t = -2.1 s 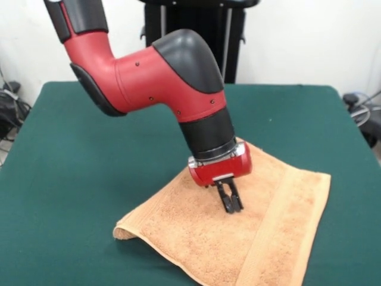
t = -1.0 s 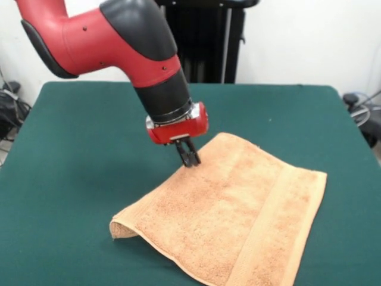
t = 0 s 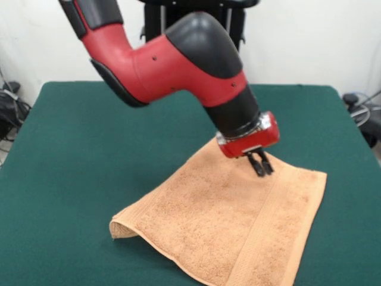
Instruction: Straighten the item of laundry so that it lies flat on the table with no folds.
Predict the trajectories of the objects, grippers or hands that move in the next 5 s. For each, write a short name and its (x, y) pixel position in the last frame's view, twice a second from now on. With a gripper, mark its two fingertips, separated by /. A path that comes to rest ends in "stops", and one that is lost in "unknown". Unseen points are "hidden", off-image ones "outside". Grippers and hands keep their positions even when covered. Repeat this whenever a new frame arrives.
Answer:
gripper: (272, 173)/(272, 173) (288, 172)/(288, 172) (287, 172)/(287, 172) (289, 172)/(289, 172) (308, 169)/(308, 169) (322, 169)/(322, 169) (333, 170)/(333, 170) (324, 174)/(324, 174) (317, 178)/(317, 178) (312, 185)/(312, 185) (315, 186)/(315, 186)

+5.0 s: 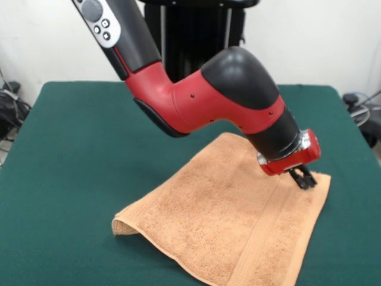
orange towel: (234, 213) (234, 213) (235, 213) (238, 213) (245, 212) (252, 211) stops
gripper: (315, 186)/(315, 186) (315, 186)/(315, 186) (315, 186)/(315, 186) (319, 187)/(319, 187) (339, 191)/(339, 191) (362, 189)/(362, 189) (372, 186)/(372, 186) (367, 185)/(367, 185) (341, 192)/(341, 192) (302, 211)/(302, 211) (279, 221)/(279, 221)

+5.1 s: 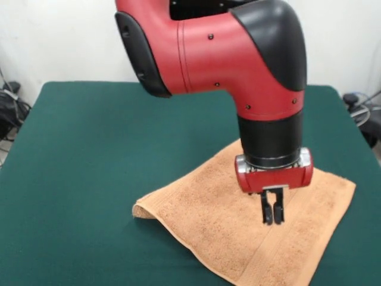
gripper: (277, 224)/(277, 224) (260, 235)/(260, 235) (244, 237)/(244, 237) (245, 237)/(245, 237) (253, 236)/(253, 236) (275, 233)/(275, 233) (264, 236)/(264, 236) (214, 235)/(214, 235) (186, 221)/(186, 221) (191, 220)/(191, 220) (193, 223)/(193, 223)

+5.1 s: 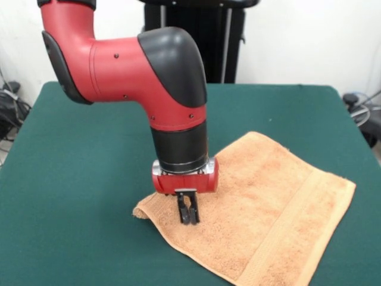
gripper: (193, 223)/(193, 223) (193, 224)/(193, 224) (191, 223)/(191, 223) (181, 215)/(181, 215) (167, 213)/(167, 213) (168, 214)/(168, 214) (177, 219)/(177, 219) (182, 221)/(182, 221) (184, 221)/(184, 221) (183, 223)/(183, 223) (177, 229)/(177, 229)

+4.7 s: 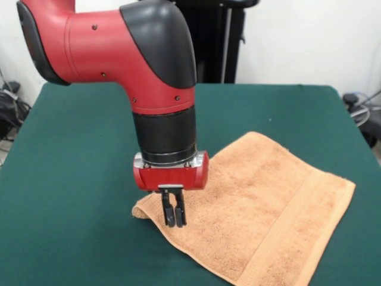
gripper: (179, 225)/(179, 225) (177, 235)/(177, 235) (176, 252)/(176, 252) (174, 264)/(174, 264) (169, 269)/(169, 269) (161, 271)/(161, 271) (155, 259)/(155, 259) (156, 242)/(156, 242) (161, 244)/(161, 244) (154, 247)/(154, 247) (146, 243)/(146, 243)

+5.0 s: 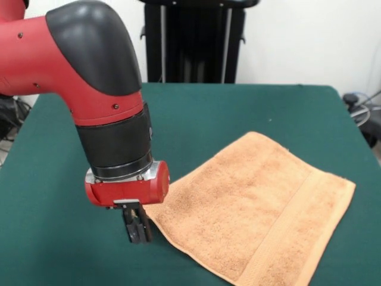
gripper: (146, 243)/(146, 243) (131, 241)/(131, 241) (129, 243)/(129, 243) (161, 249)/(161, 249) (181, 243)/(181, 243) (202, 239)/(202, 239) (215, 236)/(215, 236) (220, 235)/(220, 235) (225, 235)/(225, 235) (226, 234)/(226, 234) (235, 234)/(235, 234)

